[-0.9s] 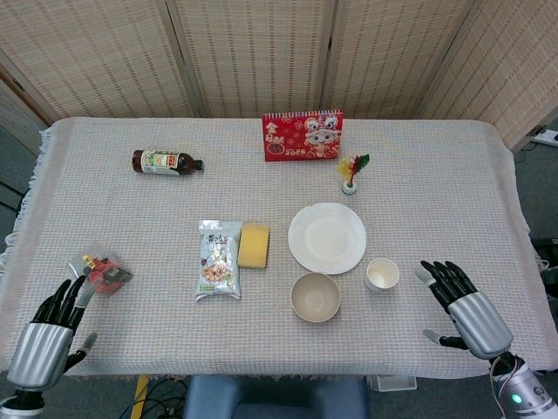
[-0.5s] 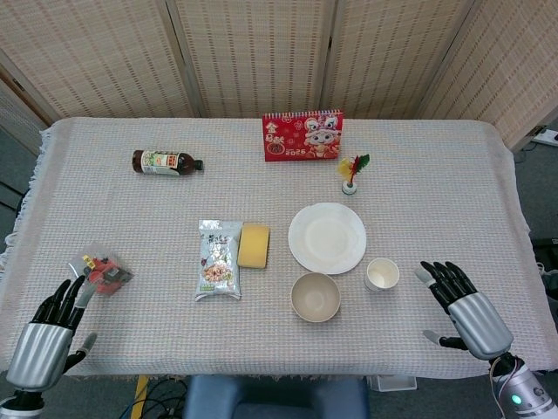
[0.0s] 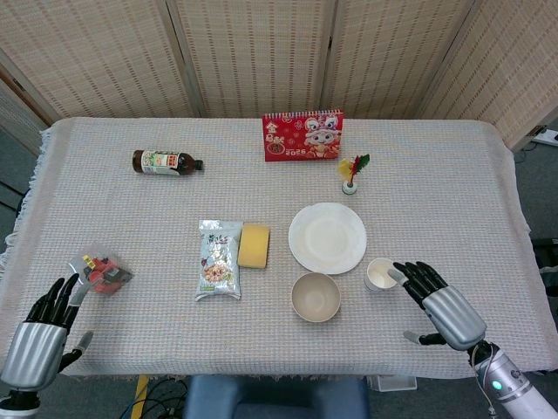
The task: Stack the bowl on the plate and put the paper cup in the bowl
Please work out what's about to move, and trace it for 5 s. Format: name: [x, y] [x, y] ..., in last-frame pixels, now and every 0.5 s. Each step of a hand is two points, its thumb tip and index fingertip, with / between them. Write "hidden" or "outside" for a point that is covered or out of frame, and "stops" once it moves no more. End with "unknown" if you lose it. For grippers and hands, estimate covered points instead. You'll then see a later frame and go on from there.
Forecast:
beige bowl: [316, 297] [316, 297] [316, 297] [316, 297] [314, 298] [312, 280] [327, 249] [339, 231] [335, 235] stops
left hand: [91, 333]/[91, 283] [83, 333]/[78, 284] [80, 333]/[73, 285] [78, 333]/[71, 285] [77, 334]/[69, 285] [77, 334]/[70, 285] [78, 332]/[71, 283] [78, 328]/[71, 278] [77, 329]/[70, 279] [76, 330]/[69, 280] [83, 331]/[80, 281]
right hand: [405, 333]/[389, 271] [347, 332]/[316, 271] [323, 330]/[291, 272] [323, 326]/[290, 274] [316, 324]/[289, 271] [313, 307]/[291, 248] [324, 274]/[311, 215] [335, 255]/[327, 200] [330, 258]/[323, 203] [334, 253]/[324, 196] [370, 280]/[353, 219]

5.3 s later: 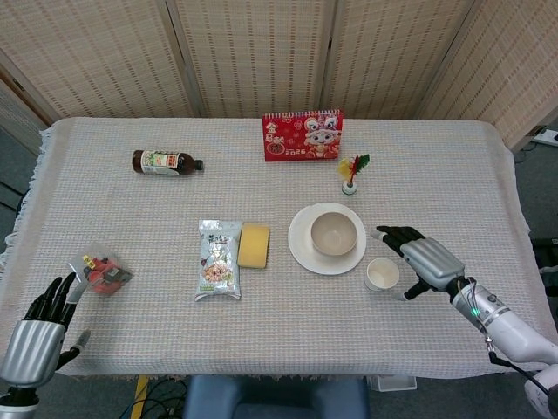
white paper cup: [382, 274] [382, 274] [382, 274] [382, 274] [381, 273] [370, 247] [348, 222] [336, 225] [337, 229] stops
left hand: [88, 332]/[87, 282] [86, 331]/[84, 282] [85, 331]/[82, 282] [85, 332]/[80, 282] [85, 333]/[79, 283] [82, 332]/[76, 283] [76, 330]/[68, 281] [74, 332]/[65, 282] stops
right hand: [392, 296]/[371, 233] [391, 300]/[368, 242] [395, 299]/[373, 247] [391, 297]/[371, 253] [387, 290]/[371, 254] [376, 266]/[363, 228] [354, 242]/[343, 204] [337, 243]/[330, 209] [339, 246]/[331, 208] [341, 251]/[332, 192] [373, 262]/[361, 196]

